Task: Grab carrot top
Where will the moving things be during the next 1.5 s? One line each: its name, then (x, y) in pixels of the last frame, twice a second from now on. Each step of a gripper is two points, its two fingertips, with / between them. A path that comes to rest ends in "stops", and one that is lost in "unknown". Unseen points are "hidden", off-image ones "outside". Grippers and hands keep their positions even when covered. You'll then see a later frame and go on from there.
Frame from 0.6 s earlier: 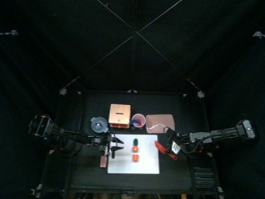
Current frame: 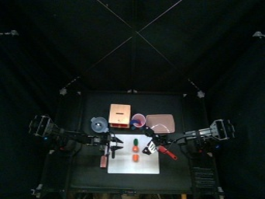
right gripper: (143, 152)/(146, 145) (134, 151)/(137, 145) (134, 149)/(137, 143) (133, 148)/(137, 142)

